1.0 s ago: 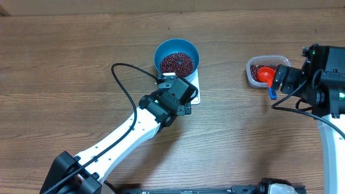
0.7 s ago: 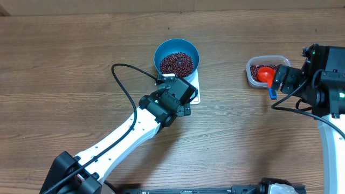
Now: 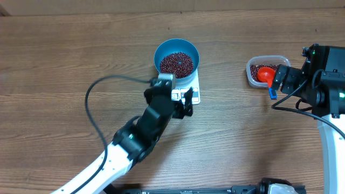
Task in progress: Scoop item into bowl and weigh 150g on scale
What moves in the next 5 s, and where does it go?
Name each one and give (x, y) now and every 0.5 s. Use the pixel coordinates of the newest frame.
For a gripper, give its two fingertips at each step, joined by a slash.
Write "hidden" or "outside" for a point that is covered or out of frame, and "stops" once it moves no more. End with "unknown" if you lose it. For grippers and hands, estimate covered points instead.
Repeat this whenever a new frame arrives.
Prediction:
robot's left gripper: (163, 87)/(191, 90) (148, 101)/(174, 111) (130, 109)/(157, 117) (109, 115)/(136, 118) (104, 113)/(131, 115) (88, 116)/(115, 112) stops
robot's right gripper: (277, 76)/(308, 84) (277, 76)/(308, 84) (277, 76)/(308, 84) (277, 76)/(308, 84) (277, 76)/(308, 84) (277, 76)/(308, 84) (277, 76)/(308, 84) (277, 76)/(308, 84) (277, 76)/(308, 84) (277, 76)/(308, 84) (274, 62)/(305, 68)

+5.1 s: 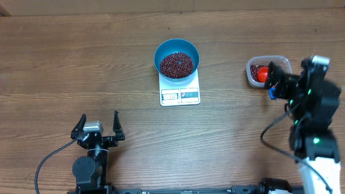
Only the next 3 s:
robot's right gripper: (271, 66)/(301, 72) (272, 81)/(303, 85) (266, 99)/(295, 103) (266, 104)/(294, 110) (251, 108)/(281, 106) stops

